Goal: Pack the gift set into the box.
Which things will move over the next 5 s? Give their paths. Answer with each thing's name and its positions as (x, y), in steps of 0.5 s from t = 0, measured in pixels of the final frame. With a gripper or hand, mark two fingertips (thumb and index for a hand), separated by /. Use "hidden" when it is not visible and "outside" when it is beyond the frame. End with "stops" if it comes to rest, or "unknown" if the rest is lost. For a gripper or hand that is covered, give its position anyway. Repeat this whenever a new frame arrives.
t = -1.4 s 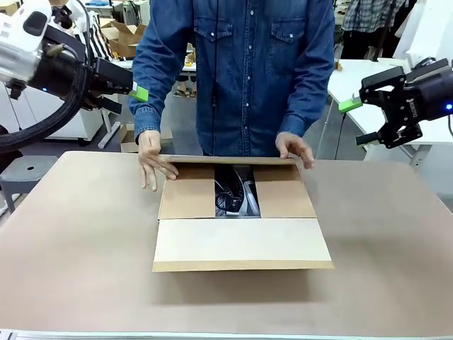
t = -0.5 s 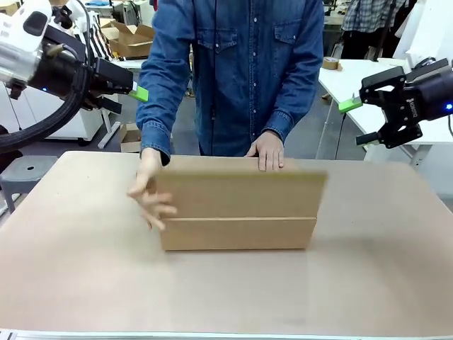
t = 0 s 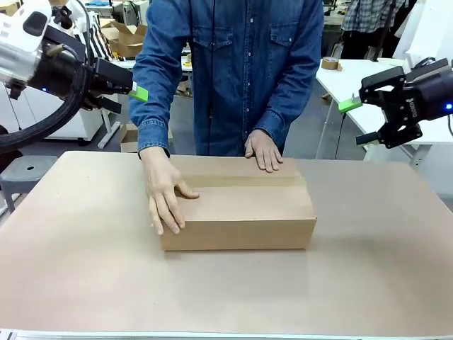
hand on the left: (197, 195)/(183, 226) (204, 182)/(185, 203) (210, 168)/(187, 180) (215, 156)/(189, 162) (215, 154)/(190, 164) stops
hand on the right: (247, 157)/(263, 169) (257, 168)/(276, 184) (266, 180)/(289, 199) (274, 188)/(298, 209) (273, 176)/(293, 193) (272, 165)/(288, 177) (271, 156)/(285, 164) stops
robot's left gripper: (145, 97)/(121, 108) (145, 97)/(121, 108) (145, 97)/(121, 108) (145, 97)/(121, 108) (145, 97)/(121, 108) (145, 97)/(121, 108) (145, 97)/(121, 108) (145, 97)/(121, 108) (145, 97)/(121, 108) (162, 101)/(138, 97) (183, 106)/(171, 94)
robot's right gripper: (356, 142)/(340, 109) (356, 142)/(340, 109) (356, 142)/(340, 109) (356, 142)/(340, 109) (356, 142)/(340, 109) (356, 142)/(340, 109) (356, 142)/(340, 109) (356, 142)/(340, 109) (356, 142)/(340, 109) (330, 150)/(316, 124) (299, 151)/(291, 149)

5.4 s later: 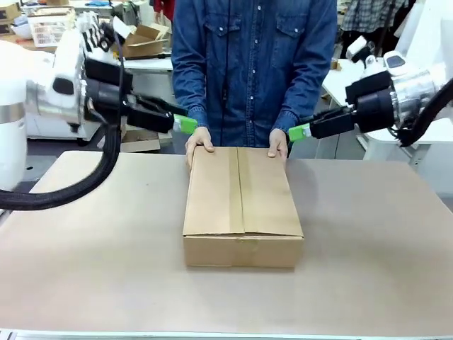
hand on the right: (271, 156)/(285, 164) (270, 156)/(284, 164) (271, 156)/(285, 164) (272, 156)/(285, 164) (272, 156)/(285, 164) (271, 156)/(285, 164) (272, 156)/(285, 164) (274, 155)/(285, 162) (275, 154)/(285, 159) (286, 144)/(289, 152) (316, 97)/(320, 101)
robot's left gripper: (194, 124)/(185, 111) (188, 190)/(205, 185) (197, 192)/(204, 176) (215, 179)/(215, 153) (221, 187)/(222, 161) (218, 194)/(218, 166) (218, 199)/(218, 171) stops
robot's right gripper: (296, 130)/(290, 135) (260, 151)/(263, 165) (254, 167)/(257, 179) (258, 172)/(263, 187) (259, 176)/(265, 191) (250, 180)/(260, 203) (254, 184)/(262, 206) stops

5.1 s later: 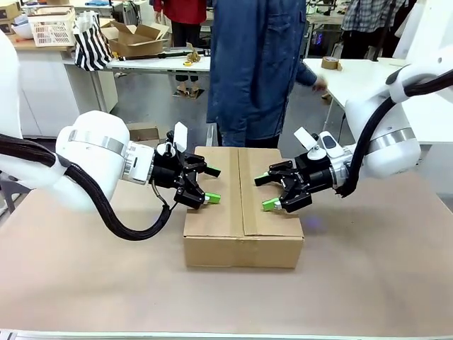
roll of brown packing tape: (331, 63) (342, 59) (341, 46) (299, 53) (268, 75) (260, 92) (258, 108) (248, 120) stops
hand on the left: outside outside (312, 88)/(309, 97) (297, 47)/(297, 56) (250, 55)/(251, 65) (246, 79)/(247, 92) (265, 152)/(257, 164) (257, 239)/(248, 247) (249, 252)/(237, 264) (256, 253)/(249, 262) (265, 243)/(251, 260)
hand on the right: (323, 85)/(327, 89) (334, 63)/(343, 69) (341, 44)/(342, 51) (311, 56)/(300, 69) (268, 65)/(268, 79) (254, 70)/(262, 84) (258, 90)/(263, 105) (253, 117)/(253, 132) (250, 123)/(253, 135) (248, 125)/(253, 136) (245, 123)/(253, 134)

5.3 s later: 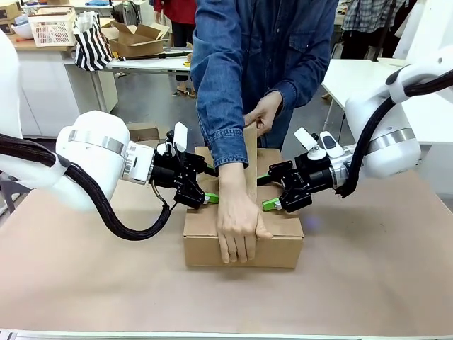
roll of brown packing tape: (247, 123) (243, 124) (242, 124) (243, 125) (243, 134) (254, 136) (280, 137) (286, 153) (293, 152) (297, 150) (292, 156)
hand on the left: (271, 237)/(251, 259) (268, 188)/(251, 223) (261, 147)/(250, 182) (255, 121)/(248, 149) (254, 129)/(247, 153) (248, 140)/(245, 150) (256, 144)/(245, 154) outside outside outside outside
hand on the right: (243, 123)/(253, 133) (241, 128)/(251, 135) (244, 127)/(250, 134) (247, 125)/(249, 134) (246, 134)/(249, 144) (252, 140)/(259, 144) (285, 142)/(292, 144) (282, 152)/(290, 156) (285, 152)/(293, 156) (287, 151)/(297, 154) (284, 152)/(294, 157)

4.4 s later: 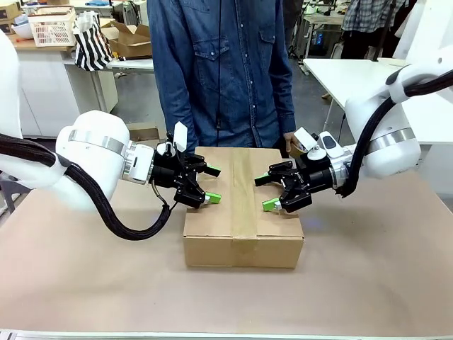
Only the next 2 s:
roll of brown packing tape: (298, 149) (293, 155) (290, 160) stops
robot's left gripper: (220, 200)/(220, 173) (220, 200)/(220, 173) (221, 182)/(219, 161) (178, 170)/(180, 172) (143, 159)/(151, 171)
robot's right gripper: (255, 184)/(263, 206) (255, 184)/(263, 206) (262, 171)/(265, 182) (298, 188)/(300, 186) (329, 162)/(333, 151)

